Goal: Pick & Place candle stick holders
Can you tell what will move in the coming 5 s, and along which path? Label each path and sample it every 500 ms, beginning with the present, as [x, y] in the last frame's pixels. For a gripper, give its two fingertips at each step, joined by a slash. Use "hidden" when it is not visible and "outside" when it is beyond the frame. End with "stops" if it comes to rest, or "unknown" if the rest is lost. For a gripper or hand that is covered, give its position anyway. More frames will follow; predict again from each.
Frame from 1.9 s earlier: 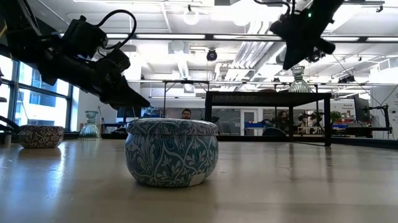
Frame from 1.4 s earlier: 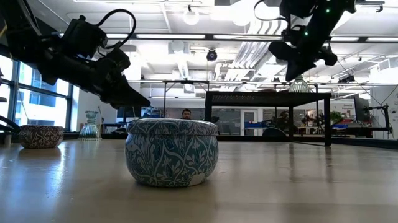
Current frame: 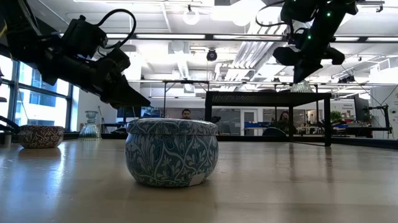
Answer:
ribbed glass candlestick holder: hidden hidden hidden hidden hidden hidden hidden hidden [163, 95] [198, 117] [211, 125]
robot's left gripper: [149, 105]/[149, 104] [149, 105]/[149, 105] [141, 71]/[141, 70] [20, 44]/[15, 36] outside outside outside [14, 43]/outside [186, 93]/[186, 90] [206, 117]/[207, 117] [201, 97]/[198, 93]
robot's right gripper: [295, 83]/[295, 83] [288, 73]/[288, 73] [264, 52]/[264, 52] [264, 48]/[264, 48] [265, 44]/[265, 44] stops

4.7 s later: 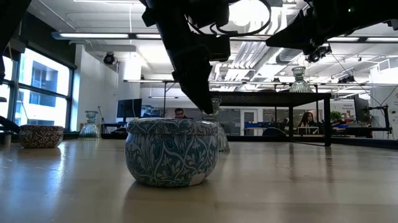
ribbed glass candlestick holder: [211, 125] [211, 125] [211, 125] [211, 125] [212, 121] [212, 101] [241, 63] [267, 61] [272, 74] [272, 77] [273, 79]
robot's left gripper: [206, 117]/[207, 117] [184, 83]/[181, 78] [162, 89]/[162, 89] [159, 84]/[159, 84] [158, 87]/[158, 87] stops
robot's right gripper: [265, 43]/[265, 43] [266, 38]/[266, 38] [256, 73]/[256, 75] [205, 82]/[220, 95] [196, 103]/[212, 109] [200, 102]/[208, 106] [238, 24]/[247, 30] [257, 53]/[267, 56] [264, 66]/[274, 68] [262, 70]/[272, 72] [263, 71]/[273, 73]

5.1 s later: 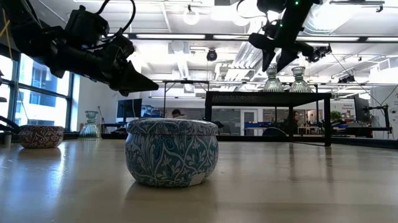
blue floral candle tin: [172, 152] [172, 152] [172, 152] [172, 152] [172, 152] [172, 152] [172, 152] [172, 152] [172, 152] [172, 152] [170, 141]
robot's left gripper: [158, 88]/[158, 88] [158, 88]/[158, 88] [158, 87]/[158, 87] [158, 87]/[158, 87] [158, 87]/[158, 87] [158, 87]/[158, 87] [158, 88]/[158, 88] [147, 93]/[147, 93] [146, 95]/[146, 95] [145, 98]/[145, 98] [140, 109]/[140, 109]
robot's right gripper: [263, 72]/[273, 73] [264, 73]/[274, 74] [265, 73]/[275, 74] [263, 73]/[278, 75] [265, 71]/[280, 72] [267, 71]/[282, 71] [265, 45]/[276, 46] [241, 21]/[241, 22] [209, 39]/[210, 41] [168, 51]/[189, 81] [153, 114]/[172, 115]

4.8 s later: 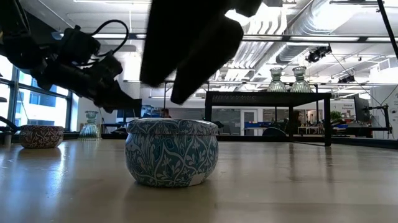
blue floral candle tin: [172, 152] [167, 124] [163, 96] [190, 54] [227, 56] [240, 81] [242, 92] [244, 93] stops
robot's left gripper: [141, 107]/[141, 107] [140, 109]/[140, 109] [140, 109]/[140, 109] [145, 100]/[145, 100] [151, 94]/[151, 94] stops
robot's right gripper: [144, 84]/[172, 103] [169, 186]/[173, 153] [152, 170]/[165, 153] [175, 28]/[192, 45] [224, 59]/[238, 61] [233, 85]/[245, 87] [234, 94]/[245, 95] [237, 96]/[248, 96] stops

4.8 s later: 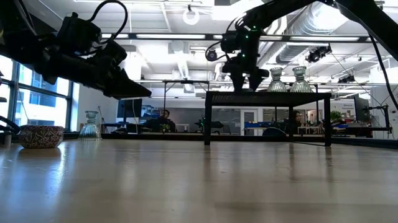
robot's right gripper: [237, 96]/[250, 97] [237, 96]/[249, 96] [234, 90]/[246, 90] [229, 45]/[236, 46] [240, 18]/[241, 19] [329, 21]/[329, 21] outside outside outside outside outside

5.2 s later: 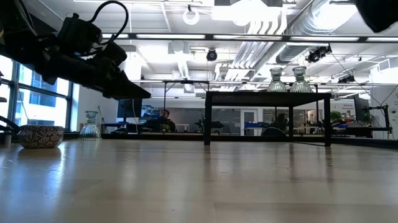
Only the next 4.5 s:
ribbed glass candlestick holder: hidden [340, 93] [286, 106] [272, 124] [271, 126] [253, 93] [240, 64] [242, 63] [245, 70] [249, 77]
robot's right gripper: outside [340, 41]/[347, 52] [273, 102]/[283, 107] [266, 105]/[278, 111] [258, 109]/[271, 115] [253, 100]/[261, 105] [232, 39]/[239, 44] [240, 60]/[245, 63] [242, 71]/[246, 73] [245, 72]/[250, 74]

